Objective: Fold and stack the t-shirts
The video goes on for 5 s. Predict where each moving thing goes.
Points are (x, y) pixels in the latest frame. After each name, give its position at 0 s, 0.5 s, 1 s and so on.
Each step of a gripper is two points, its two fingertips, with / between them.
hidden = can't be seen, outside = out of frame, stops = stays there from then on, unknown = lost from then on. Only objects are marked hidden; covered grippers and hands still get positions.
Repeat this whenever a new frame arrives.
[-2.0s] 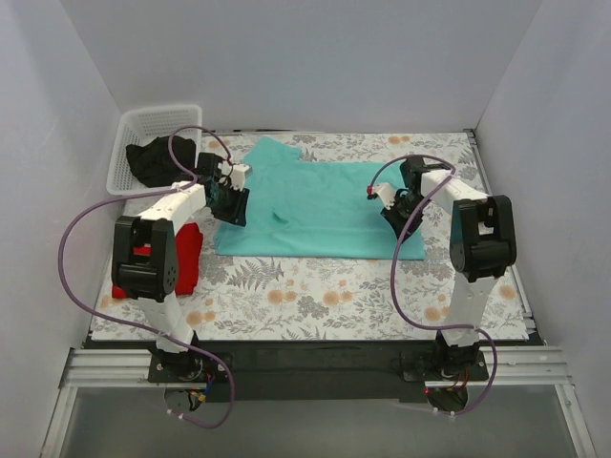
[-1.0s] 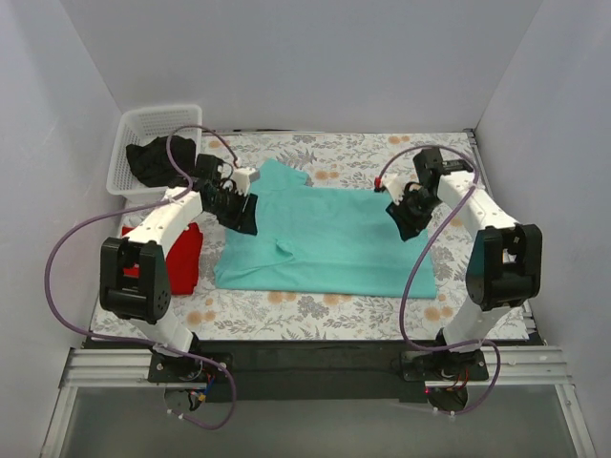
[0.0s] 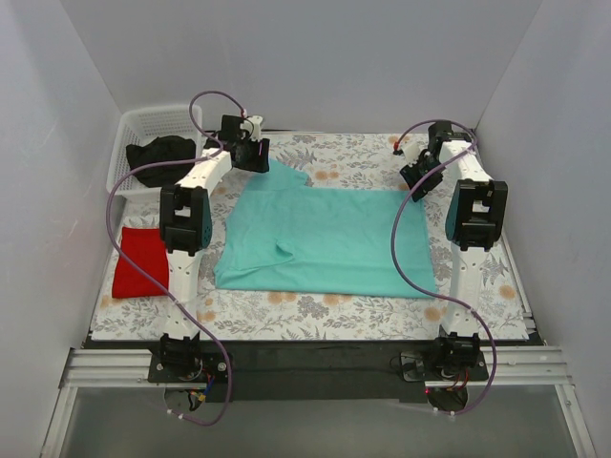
teal t-shirt: (322, 238) (322, 237) (324, 236) (325, 235) (325, 235) (325, 241) (328, 255) (328, 256) (327, 254) (326, 251) (326, 244)
robot's left gripper: (255, 167)/(269, 169) (254, 168)/(269, 170) (262, 166)/(273, 169) (270, 167)/(272, 168) (269, 153)/(270, 153) (258, 179)/(260, 180) (253, 227)/(255, 228) (250, 241)/(252, 242) (248, 192)/(250, 193) (247, 218)/(249, 219) (252, 167)/(254, 168)
robot's right gripper: (414, 200)/(422, 194) (416, 197)/(420, 194) (417, 196)/(417, 196) (418, 197)/(418, 197) (423, 191)/(423, 191) (425, 213)/(425, 213) (425, 235)/(425, 235) (423, 243)/(423, 243) (424, 220)/(424, 220) (424, 233)/(424, 233) (425, 197)/(425, 197)

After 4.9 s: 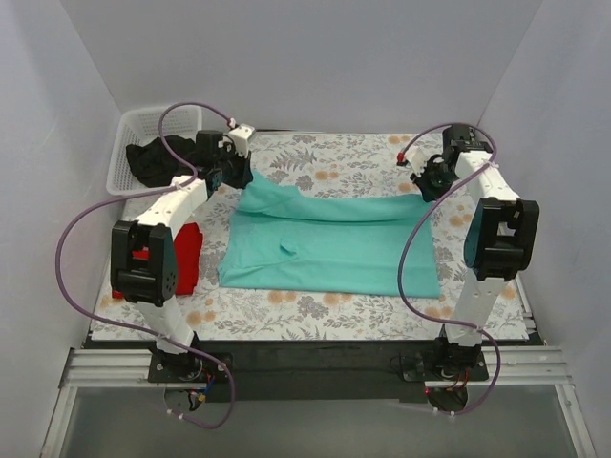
teal t-shirt: (326, 242) (328, 248) (329, 253) (329, 254) (329, 255) (329, 255) (329, 255) (331, 258) (331, 260) stops
robot's left gripper: (251, 177)/(253, 178) (250, 190)/(252, 191) (250, 223)/(252, 224) (250, 233)/(252, 234) (248, 236)/(251, 240) (251, 211)/(260, 220) (264, 228)/(272, 233) (267, 236)/(269, 238) (270, 243)/(271, 245) (265, 268)/(267, 271) (265, 257)/(268, 261)
robot's right gripper: (426, 200)/(426, 200) (426, 213)/(426, 213) (426, 235)/(426, 235) (426, 235)/(426, 235) (427, 238)/(429, 235) (429, 227)/(436, 213) (417, 232)/(422, 223) (419, 243)/(422, 239) (422, 249)/(423, 247) (424, 260)/(427, 254) (421, 234)/(424, 228)

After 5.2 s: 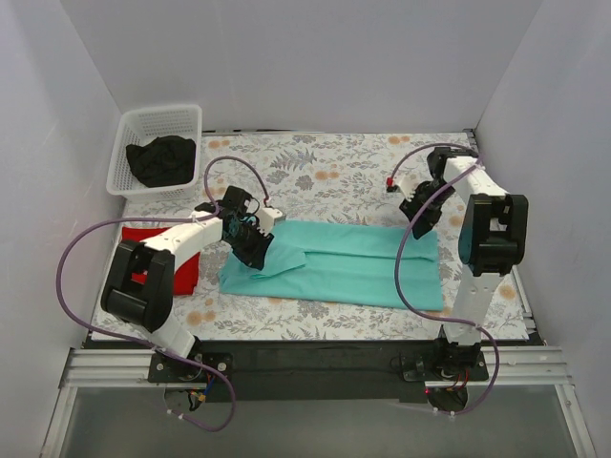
teal t-shirt: (331, 263) (336, 267) (326, 239) (325, 240) (323, 248) (323, 245) (324, 243) (323, 236) (323, 227) stops
robot's left gripper: (260, 264)/(264, 268) (258, 263)/(261, 265) (275, 176)/(281, 179) (278, 190)/(284, 192) (282, 209)/(287, 210) (284, 195)/(289, 196) (279, 215)/(284, 215) (282, 203)/(287, 204) (281, 189)/(289, 191) (270, 189)/(283, 219) (285, 293)/(284, 311)
robot's right gripper: (415, 238)/(417, 233) (413, 265)/(414, 261) (371, 289)/(370, 282) (364, 284)/(364, 280) (345, 306)/(345, 302) (330, 230)/(332, 224) (343, 213)/(347, 209) (346, 207)/(350, 202) (343, 189)/(354, 177) (357, 220)/(362, 183) (368, 313)/(363, 297)

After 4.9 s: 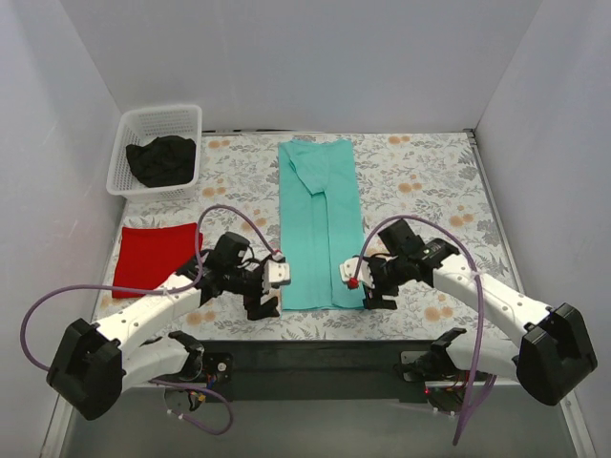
teal t-shirt: (323, 225) (323, 225) (323, 225) (323, 221) (323, 216) (323, 210) (323, 205) stops
robot's left gripper: (279, 286)/(280, 313) (289, 300)/(287, 316) (293, 302)/(293, 306) (299, 303)/(299, 306) (293, 247)/(294, 249) (292, 206)/(292, 208) (292, 206)/(292, 208) (292, 199)/(293, 205) (266, 185)/(280, 193) (294, 242)/(302, 237) (288, 255)/(294, 249)
robot's right gripper: (367, 307)/(361, 280) (367, 313)/(362, 299) (358, 300)/(358, 300) (351, 302)/(351, 302) (350, 249)/(350, 249) (347, 211)/(347, 211) (347, 208)/(347, 208) (349, 212)/(348, 203) (352, 192)/(357, 175) (339, 238)/(341, 235) (346, 253)/(348, 253)

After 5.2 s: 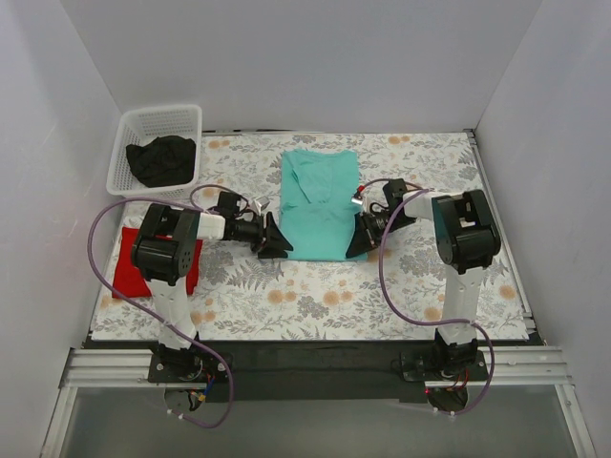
teal t-shirt: (321, 206) (320, 206) (319, 206) (319, 205) (321, 203) (322, 198) (318, 218) (314, 234) (310, 223) (311, 235) (314, 288)
robot's left gripper: (286, 255)/(292, 249) (277, 233)/(283, 234) (286, 254)/(289, 266) (285, 251)/(286, 264) (287, 246)/(288, 248) (287, 216)/(288, 219) (282, 252)/(282, 254) (278, 238)/(279, 240) (278, 200)/(279, 201) (282, 220)/(282, 221) (276, 281)/(277, 283)
robot's right gripper: (347, 255)/(348, 255) (356, 233)/(358, 229) (353, 263)/(353, 255) (355, 259)/(354, 252) (356, 254)/(356, 254) (358, 214)/(358, 214) (360, 255)/(360, 255) (352, 237)/(352, 237) (343, 204)/(343, 204) (344, 218)/(344, 218) (353, 295)/(353, 294)

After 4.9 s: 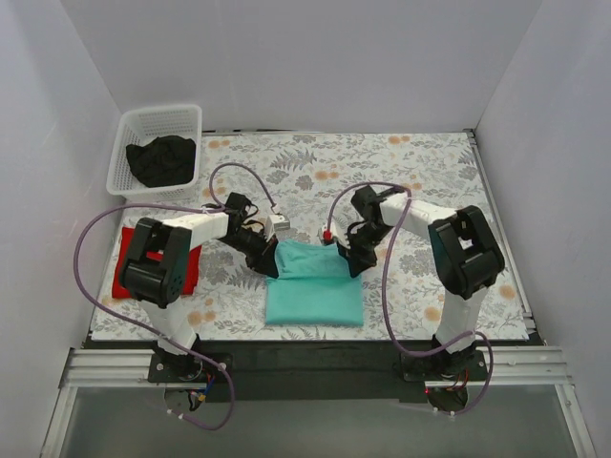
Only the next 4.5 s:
teal t-shirt: (314, 284) (313, 296) (312, 299) (312, 300) (312, 300) (312, 296) (312, 294) stops
robot's left gripper: (278, 274)/(278, 276) (280, 268)/(283, 276) (310, 274)/(309, 287) (313, 283)/(312, 291) (316, 284)/(315, 286) (322, 264)/(321, 266) (320, 255)/(319, 258) (315, 260)/(315, 262) (318, 253)/(317, 255) (319, 247)/(319, 251)
robot's right gripper: (352, 275)/(352, 275) (351, 274)/(351, 267) (325, 260)/(325, 260) (317, 263)/(317, 263) (316, 273)/(316, 273) (317, 275)/(317, 275) (317, 275)/(317, 275) (316, 270)/(316, 270) stops

